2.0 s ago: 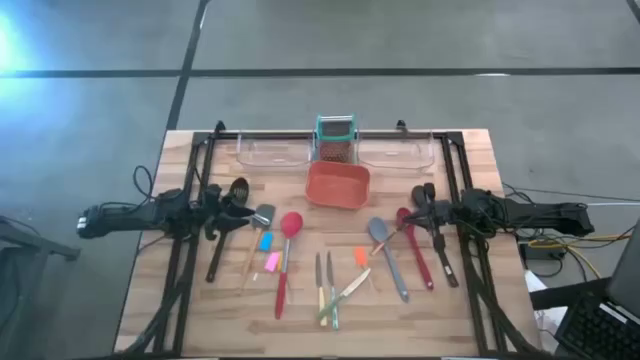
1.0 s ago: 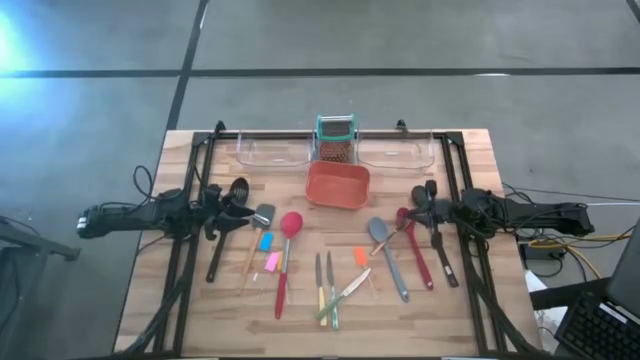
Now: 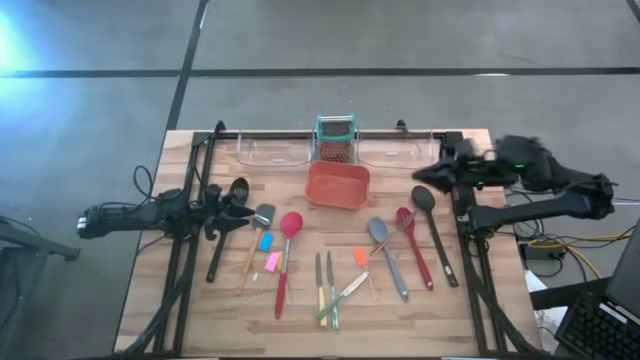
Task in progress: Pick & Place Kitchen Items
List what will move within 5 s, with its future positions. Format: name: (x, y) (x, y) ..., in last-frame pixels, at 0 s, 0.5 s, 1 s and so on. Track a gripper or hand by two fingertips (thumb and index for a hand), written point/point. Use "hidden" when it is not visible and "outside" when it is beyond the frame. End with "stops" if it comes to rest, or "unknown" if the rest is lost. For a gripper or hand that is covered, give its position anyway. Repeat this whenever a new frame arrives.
small pink brush with wooden handle: (392, 234) (392, 234) (392, 234) (392, 234) hidden hidden (390, 233) (385, 228) (360, 198) (338, 170) (324, 176)
robot's right gripper: (411, 180)/(411, 180) (413, 216)/(413, 215) (400, 223)/(400, 223) (395, 239)/(392, 228) (397, 242)/(394, 232) (393, 239)/(391, 231) (395, 236)/(394, 233) (391, 234)/(390, 232) (360, 204)/(360, 203) (335, 176)/(336, 174) (320, 178)/(320, 176)

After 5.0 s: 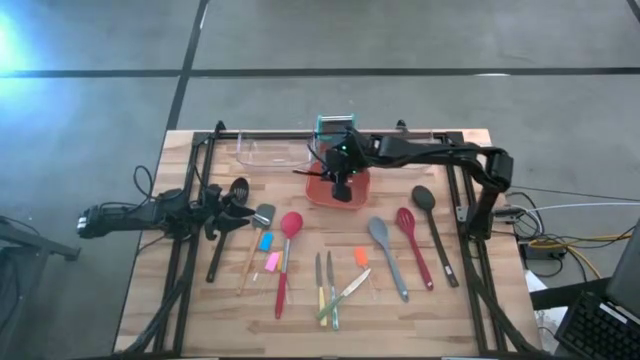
small pink brush with wooden handle: (324, 176) (330, 179) (332, 183) stops
robot's right gripper: (320, 178)/(320, 176) (326, 183)/(326, 182) (326, 184)/(326, 183) (327, 190)/(327, 189) (326, 191)/(326, 186) (333, 186)/(333, 179) (376, 204)/(378, 201) (416, 214)/(419, 212) (426, 218)/(434, 216) (385, 200)/(393, 198) (412, 216)/(421, 212)

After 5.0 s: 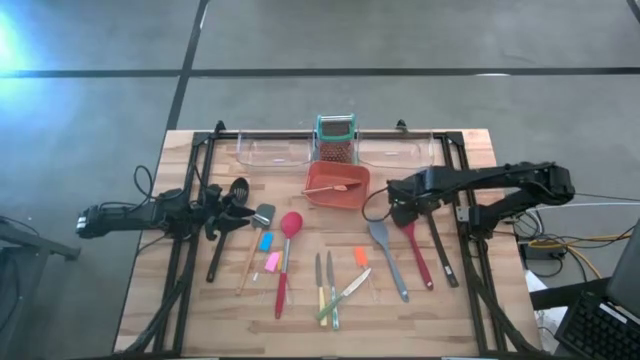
red slotted spoon: (414, 245) (414, 245) (414, 245) (413, 245) (410, 243) (412, 216) (419, 145) (417, 121) (402, 127) (399, 134) (396, 139)
human hand: outside outside outside outside outside outside outside outside (449, 357)/(455, 344) (433, 357)/(439, 343) (428, 357)/(433, 343)
robot's right gripper: (412, 216)/(421, 212) (411, 235)/(419, 230) (406, 240)/(413, 236) (410, 239)/(412, 238) (404, 238)/(406, 237) (406, 212)/(407, 211) (413, 139)/(414, 138) (411, 113)/(411, 111) (401, 130)/(401, 128) (396, 138)/(396, 137) (392, 144)/(392, 143)

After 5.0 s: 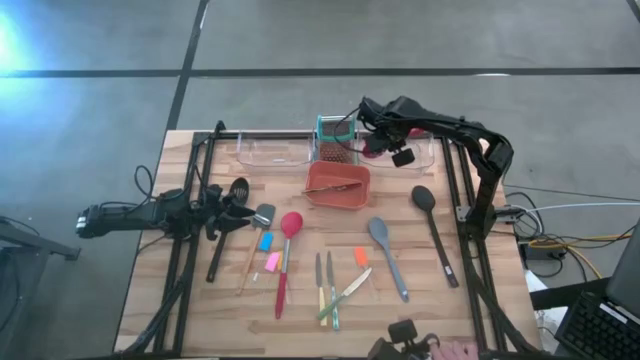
robot's right gripper: (392, 144)/(392, 143) (390, 151)/(389, 150) (390, 155)/(389, 154) (387, 150)/(385, 142) (397, 147)/(397, 138) (386, 154)/(388, 146) (405, 170)/(407, 164) (412, 188)/(412, 186) (376, 219)/(376, 219) (375, 235)/(375, 235) (403, 235)/(403, 235)

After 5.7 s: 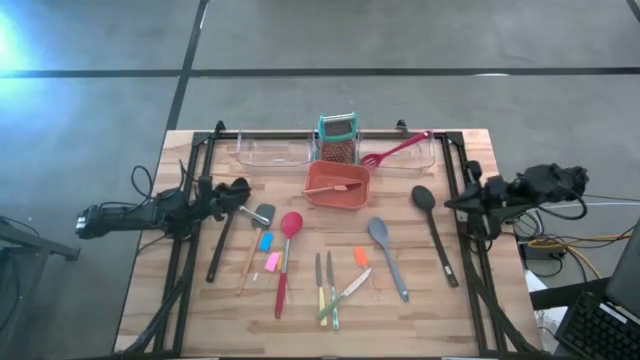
robot's left gripper: (253, 191)/(254, 197) (254, 194)/(253, 201) (250, 187)/(250, 203) (271, 218)/(275, 233) (270, 232)/(279, 245) (261, 235)/(267, 251) (264, 250)/(268, 267) (266, 254)/(270, 271) stops
robot's right gripper: (444, 206)/(444, 206) (449, 189)/(449, 189) stops

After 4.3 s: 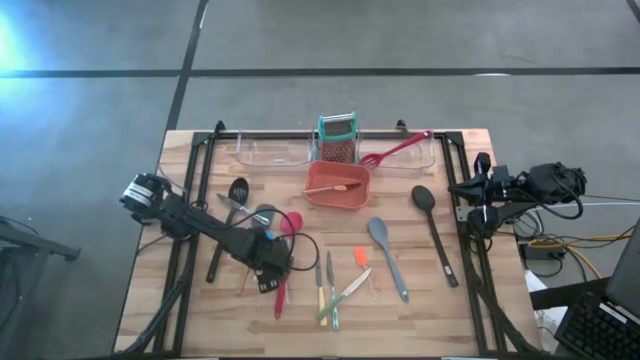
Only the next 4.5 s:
pink spatula with clear handle: (269, 274) (269, 274) (269, 274) (269, 274) (268, 274) (268, 256) (267, 238) (273, 156) (275, 132) (277, 136)
robot's left gripper: (266, 257)/(271, 274) (267, 253)/(272, 271) (269, 255)/(273, 273) (269, 259)/(271, 269) (272, 267)/(272, 268) (260, 258)/(261, 260) (271, 222)/(272, 223) (280, 140)/(281, 142) (286, 125)/(287, 126) (289, 132)/(289, 133)

